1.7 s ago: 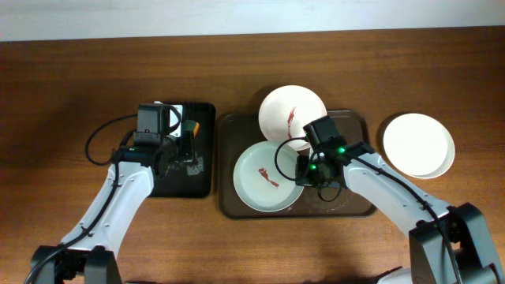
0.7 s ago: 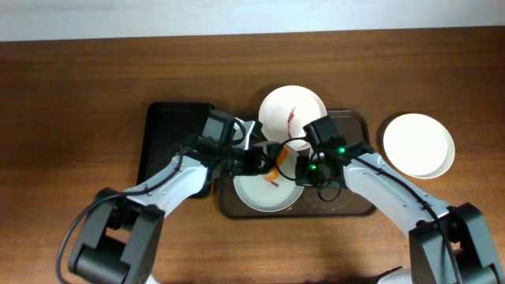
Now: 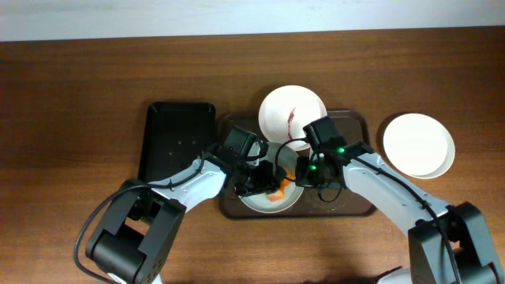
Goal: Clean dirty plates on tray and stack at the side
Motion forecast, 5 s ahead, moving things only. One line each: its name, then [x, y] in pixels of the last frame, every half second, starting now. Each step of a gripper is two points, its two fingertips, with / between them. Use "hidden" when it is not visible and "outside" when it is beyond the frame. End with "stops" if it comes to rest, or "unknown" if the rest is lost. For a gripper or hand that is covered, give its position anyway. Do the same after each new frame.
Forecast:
pale green plate: [270, 177] [261, 168] [255, 163] [254, 163] [252, 163] [252, 166] [252, 170] stops
orange and green sponge: [279, 185] [265, 170] [256, 162] [253, 162] [252, 162] [248, 156] [245, 150] [247, 157] [245, 167] [246, 169] [242, 162]
robot's left gripper: [276, 184]/[276, 184] [254, 159]/[254, 159] [248, 161]/[248, 161] [246, 161]/[246, 161] [246, 161]/[246, 161] [243, 160]/[243, 160] [240, 146]/[240, 146] [247, 166]/[247, 166] [238, 162]/[238, 162] [234, 168]/[234, 168] [243, 163]/[243, 163]
robot's right gripper: [303, 179]/[303, 179] [303, 179]/[304, 179] [292, 168]/[300, 169] [286, 172]/[293, 173] [280, 170]/[288, 171] [285, 176]/[285, 176] stops

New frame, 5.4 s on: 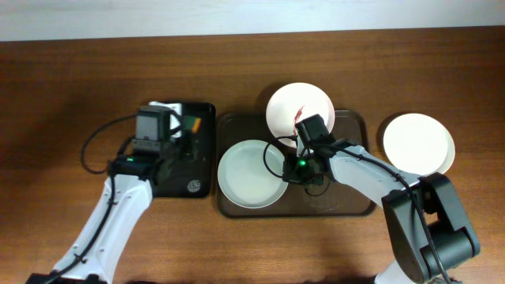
pale green plate: [252, 174] [252, 174] [252, 174] [279, 177] [302, 159] [315, 152] [318, 152] [326, 149] [330, 143] [345, 130] [359, 136]
orange and green sponge: [192, 129] [180, 164] [179, 170] [180, 171] [182, 178] [182, 182] [182, 178] [184, 169] [185, 167] [184, 170] [182, 172]
robot's left gripper: [182, 137]/[182, 137] [170, 164]/[183, 163] [169, 152]/[186, 149] [175, 156]/[189, 155] [177, 166]/[190, 164] [173, 177]/[193, 174] [181, 181]/[181, 181] [169, 176]/[192, 173] [178, 179]/[185, 178] [171, 180]/[190, 177] [165, 166]/[194, 162]
robot's right gripper: [286, 177]/[286, 177] [286, 177]/[286, 177] [286, 178]/[286, 178] [314, 173]/[314, 173] [341, 147]/[341, 147] [348, 146]/[348, 146] [353, 146]/[353, 145] [362, 143]/[362, 143] [367, 137]/[367, 137] [379, 129]/[380, 129] [432, 136]/[434, 137]

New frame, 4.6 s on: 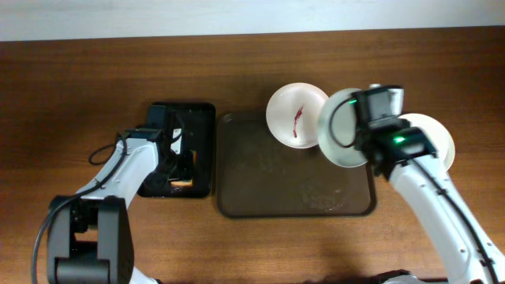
pale green plate: [348, 128] [362, 138] [376, 148] [385, 132] [418, 136] [424, 141] [418, 144] stops
robot's left gripper: [171, 176]/[190, 173] [166, 165]/[194, 161] stops
robot's right gripper: [385, 129]/[386, 129] [438, 140]/[440, 141] [414, 143]/[422, 150] [412, 155]/[412, 155] [438, 157]/[438, 157] [441, 155]/[454, 186] [384, 132]/[399, 152] [324, 128]/[348, 132] [321, 131]/[333, 135] [323, 133]/[330, 136] [324, 134]/[327, 136]

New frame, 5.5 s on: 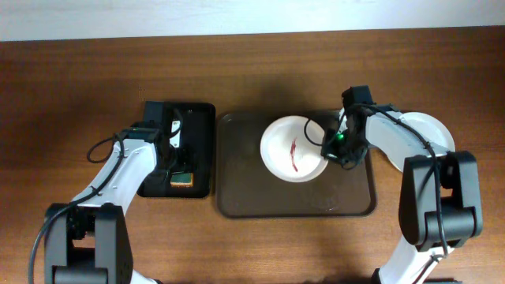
white plate: [294, 149] [287, 155] [281, 161] [274, 166] stops
orange and green sponge: [181, 175] [182, 175] [182, 174] [182, 174] [183, 168] [184, 165] [184, 165] [182, 153] [181, 141] [177, 127] [170, 111]
robot's left gripper: [165, 167]/[194, 163] [165, 157]/[193, 154] [167, 160]/[190, 156] [172, 160]/[192, 157] [173, 155]/[192, 152] [172, 161]/[192, 158] [182, 160]/[182, 160] [180, 154]/[180, 154] [176, 140]/[176, 140] [167, 99]/[167, 99] [163, 90]/[163, 90]
robot's right gripper: [326, 160]/[326, 160] [307, 170]/[307, 170] stops

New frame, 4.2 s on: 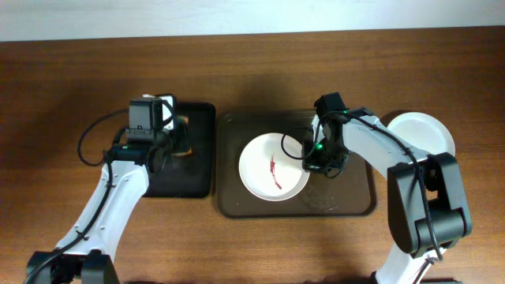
orange and green sponge: [181, 136] [174, 120] [167, 104] [162, 88] [161, 73] [160, 70] [160, 70] [160, 70] [162, 76] [170, 107] [179, 138]
robot's left gripper: [175, 127]/[175, 127] [165, 94]/[165, 94] [159, 86]/[159, 86] [156, 89]/[156, 89] [152, 69]/[152, 69] [151, 65]/[151, 65] [151, 65]/[151, 65] [151, 65]/[151, 65] [151, 65]/[151, 65] [154, 79]/[154, 79] [177, 143]/[177, 143]

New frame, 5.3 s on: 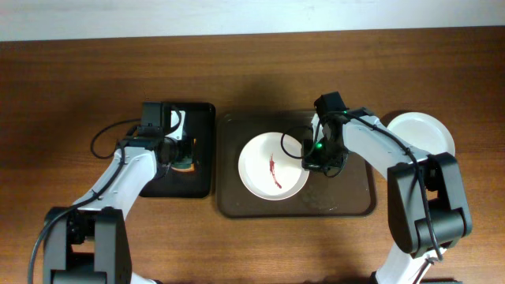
orange and green sponge: [184, 156] [234, 161] [268, 166] [277, 170] [284, 173] [277, 167] [266, 160] [276, 169] [277, 170] [263, 166] [245, 146]
robot's left gripper: [184, 148]/[184, 148] [237, 148]/[237, 148] [266, 165]/[266, 165] [280, 167]/[280, 167] [292, 170]/[292, 170] [270, 155]/[270, 155] [257, 151]/[257, 151] [277, 164]/[277, 164] [285, 170]/[285, 170] [258, 159]/[258, 159] [235, 139]/[235, 139]

